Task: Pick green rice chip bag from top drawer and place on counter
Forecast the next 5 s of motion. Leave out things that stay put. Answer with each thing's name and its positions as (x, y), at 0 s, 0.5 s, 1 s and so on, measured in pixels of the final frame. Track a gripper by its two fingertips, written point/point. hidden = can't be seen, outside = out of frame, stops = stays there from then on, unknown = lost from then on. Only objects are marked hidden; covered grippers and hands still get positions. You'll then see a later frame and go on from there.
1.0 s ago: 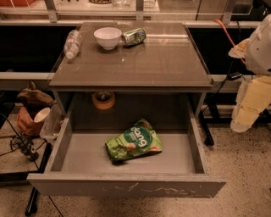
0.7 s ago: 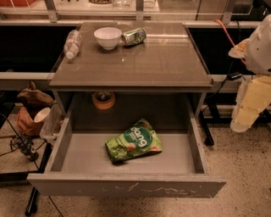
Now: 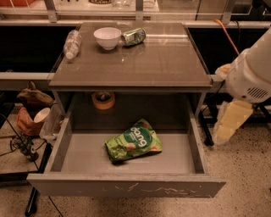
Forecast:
green rice chip bag: (134, 142) (134, 142) (134, 142) (134, 142) (134, 142) (134, 142) (134, 142) (134, 142) (133, 144) (135, 140) (135, 125)
robot gripper: (219, 141)/(217, 72) (197, 145)/(194, 85) (189, 146)/(186, 89) (180, 150)/(175, 95) (160, 157)/(153, 107) (149, 159)/(141, 113) (139, 161)/(130, 120) (131, 159)/(122, 126) (128, 149)/(124, 133) (131, 144)/(128, 129) (130, 128)/(127, 113)

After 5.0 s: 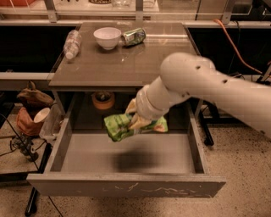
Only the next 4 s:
green rice chip bag: (135, 125) (124, 96) (127, 75) (133, 64) stops
robot gripper: (130, 128)/(127, 113) (119, 100)/(114, 85) (121, 79)/(116, 66) (127, 68)/(122, 55) (128, 68)/(125, 54) (129, 68)/(125, 54) (132, 77)/(124, 46) (136, 84)/(124, 38) (139, 83)/(124, 33)

